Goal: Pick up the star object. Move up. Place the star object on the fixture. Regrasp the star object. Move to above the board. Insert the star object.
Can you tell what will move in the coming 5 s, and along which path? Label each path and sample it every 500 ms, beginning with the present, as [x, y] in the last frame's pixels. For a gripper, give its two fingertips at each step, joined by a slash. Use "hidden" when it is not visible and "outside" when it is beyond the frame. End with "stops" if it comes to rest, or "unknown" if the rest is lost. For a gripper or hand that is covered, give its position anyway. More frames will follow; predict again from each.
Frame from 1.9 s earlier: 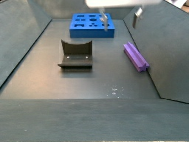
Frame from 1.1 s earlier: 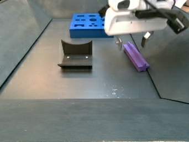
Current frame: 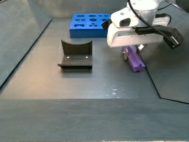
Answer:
purple star peg: [133, 57] [132, 58] [132, 58] [133, 50] [135, 40] [132, 31] [128, 22] [123, 13] [113, 11] [101, 13] [91, 14]
gripper: [125, 58]/[137, 57] [127, 59]/[136, 58] [125, 58]/[133, 57] [126, 52]/[135, 51] [128, 42]/[137, 41] [131, 28]/[142, 27] [129, 16]/[140, 16] [116, 14]/[127, 14] [105, 13]/[116, 14] [94, 14]/[105, 15] [85, 14]/[96, 15]

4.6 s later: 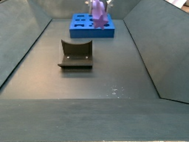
purple star peg: [99, 14] [89, 15] [79, 15] [76, 20] [77, 36] [75, 44] stops
gripper: [92, 14]/[104, 15] [83, 14]/[94, 15] [74, 13]/[85, 13] [70, 15]/[81, 16] [72, 34]/[82, 34] [71, 45]/[81, 45] [65, 45]/[86, 45] [62, 33]/[85, 33] [59, 15]/[84, 16] outside outside

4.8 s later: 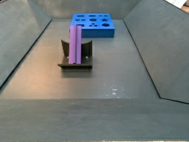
purple star peg: [75, 44] [75, 44] [75, 44] [75, 44] [75, 44] [75, 44] [75, 44] [75, 39] [74, 30] [73, 21] [70, 12]
gripper: outside outside outside outside outside outside [63, 10]/[87, 8] [65, 28]/[87, 26] [72, 35]/[81, 35] [69, 17]/[79, 17] outside

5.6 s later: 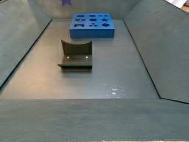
purple star peg: [67, 1] hidden hidden hidden hidden hidden [104, 1] [105, 4] [105, 7] stops

